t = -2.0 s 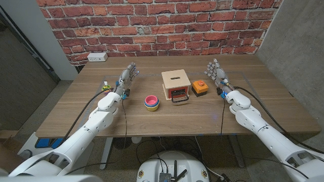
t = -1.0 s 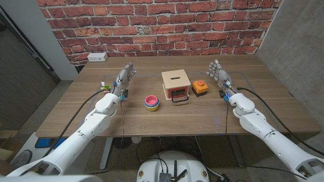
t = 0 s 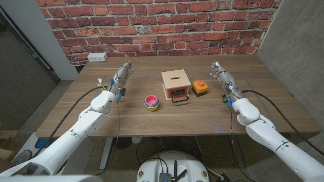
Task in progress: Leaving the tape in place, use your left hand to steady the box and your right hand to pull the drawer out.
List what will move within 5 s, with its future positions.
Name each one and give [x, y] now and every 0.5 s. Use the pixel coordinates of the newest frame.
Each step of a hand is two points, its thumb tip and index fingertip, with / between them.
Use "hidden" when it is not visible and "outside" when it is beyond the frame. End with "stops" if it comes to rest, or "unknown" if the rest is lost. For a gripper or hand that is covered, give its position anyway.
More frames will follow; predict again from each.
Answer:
left robot hand: [134, 69]/[130, 61] [135, 67]/[132, 59] [138, 65]/[136, 56] [141, 62]/[141, 54] [142, 61]/[143, 52] [143, 59]/[144, 52] [143, 59]/[144, 51] [144, 58]/[145, 51] [145, 57]/[146, 50] stops
right robot hand: [210, 73]/[216, 62] [209, 74]/[213, 63] [208, 74]/[210, 65] [204, 72]/[205, 68] [195, 80]/[198, 73] [187, 88]/[192, 77] [182, 94]/[187, 81] [181, 99]/[183, 83] [180, 102]/[181, 85] [180, 104]/[180, 87] [179, 104]/[177, 89]

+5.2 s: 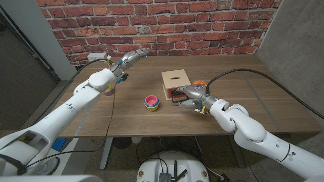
left robot hand: [147, 56]/[149, 49] [149, 56]/[152, 49] [151, 55]/[154, 48] [152, 55]/[155, 48] [153, 55]/[157, 49] [154, 55]/[158, 49] [156, 55]/[159, 49] stops
right robot hand: [179, 105]/[176, 90] [177, 105]/[174, 92] [177, 106]/[172, 94] [177, 107]/[172, 95] [177, 108]/[172, 96] [177, 109]/[173, 98] stops

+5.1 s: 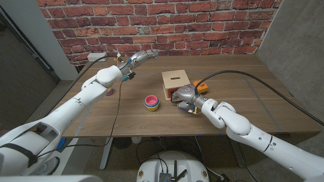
left robot hand: [157, 57]/[160, 51] [157, 57]/[160, 51] [158, 57]/[161, 51] [159, 57]/[162, 51] [159, 57]/[163, 51] [162, 57]/[166, 52] [164, 58]/[169, 53] [167, 60]/[171, 55] [168, 62]/[173, 58] [169, 64]/[175, 62] [171, 68]/[175, 65]

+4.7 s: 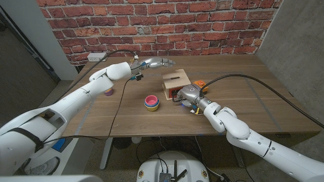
left robot hand: [170, 65]/[176, 63] [171, 70]/[175, 66] [171, 74]/[175, 69] [168, 76]/[174, 71] [167, 78]/[173, 73] [166, 79]/[172, 75] [165, 81]/[170, 76] [165, 82]/[170, 78] stops

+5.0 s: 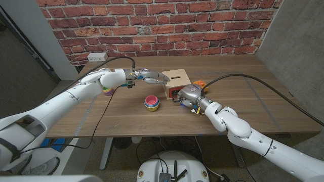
wooden drawer with red front: [177, 86] [177, 86] [177, 87] [177, 87] [177, 88] [177, 89] [177, 89] [177, 90] stops
right robot hand: [182, 102]/[178, 98] [181, 103]/[178, 99] [181, 103]/[177, 99] [181, 104]/[177, 100] [182, 105]/[178, 101] [182, 106]/[178, 101] [182, 107]/[178, 102] [183, 108]/[179, 103] [184, 109]/[179, 104] stops

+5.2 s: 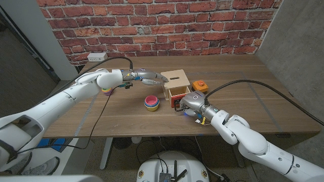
wooden drawer with red front: [178, 93] [179, 94] [179, 95] [180, 96] [181, 97] [181, 98] [181, 100] [182, 100] stops
right robot hand: [185, 111]/[181, 107] [186, 112]/[182, 108] [188, 113]/[183, 109] [189, 114]/[184, 110] [190, 115]/[185, 111] [191, 116]/[186, 112] [191, 117]/[187, 113] [192, 118]/[188, 114] [193, 119]/[189, 115] stops

